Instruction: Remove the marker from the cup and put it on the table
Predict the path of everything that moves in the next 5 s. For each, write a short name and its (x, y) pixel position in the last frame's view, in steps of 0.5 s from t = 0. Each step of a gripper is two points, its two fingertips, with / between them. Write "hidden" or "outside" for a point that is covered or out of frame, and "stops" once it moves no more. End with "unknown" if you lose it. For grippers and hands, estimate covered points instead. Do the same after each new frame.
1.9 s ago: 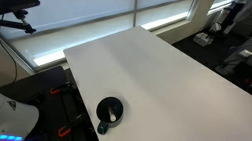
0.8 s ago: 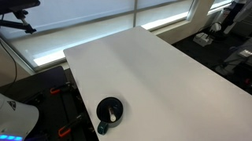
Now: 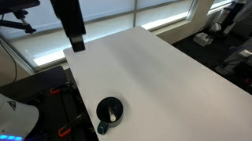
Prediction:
gripper: (80, 47)/(70, 28) (87, 86)/(74, 66) (87, 88)/(73, 68) (92, 101)/(70, 85) (104, 104)/(82, 89) (108, 97)/(89, 83) (121, 96)/(106, 82) (121, 107)/(109, 92) (120, 107)/(109, 91) (119, 106)/(109, 88) (121, 111)/(112, 91)

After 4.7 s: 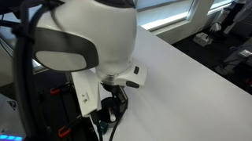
white marker with red tip: (112, 114) (112, 114) (112, 114) hidden hidden hidden hidden hidden hidden hidden (143, 87)
dark teal mug: (109, 114) (109, 114) (109, 114) (109, 114) (109, 115) (109, 114) (111, 110) (113, 105) (114, 102) stops
gripper: (120, 107)/(111, 88) (120, 114)/(112, 93) (117, 118)/(110, 96) (116, 122)/(109, 100) (113, 119)/(109, 107) (113, 113)/(110, 108) (113, 112)/(111, 107) (114, 97)/(111, 94) (119, 76)/(115, 73) (133, 71)/(129, 68) (142, 85)/(139, 82)

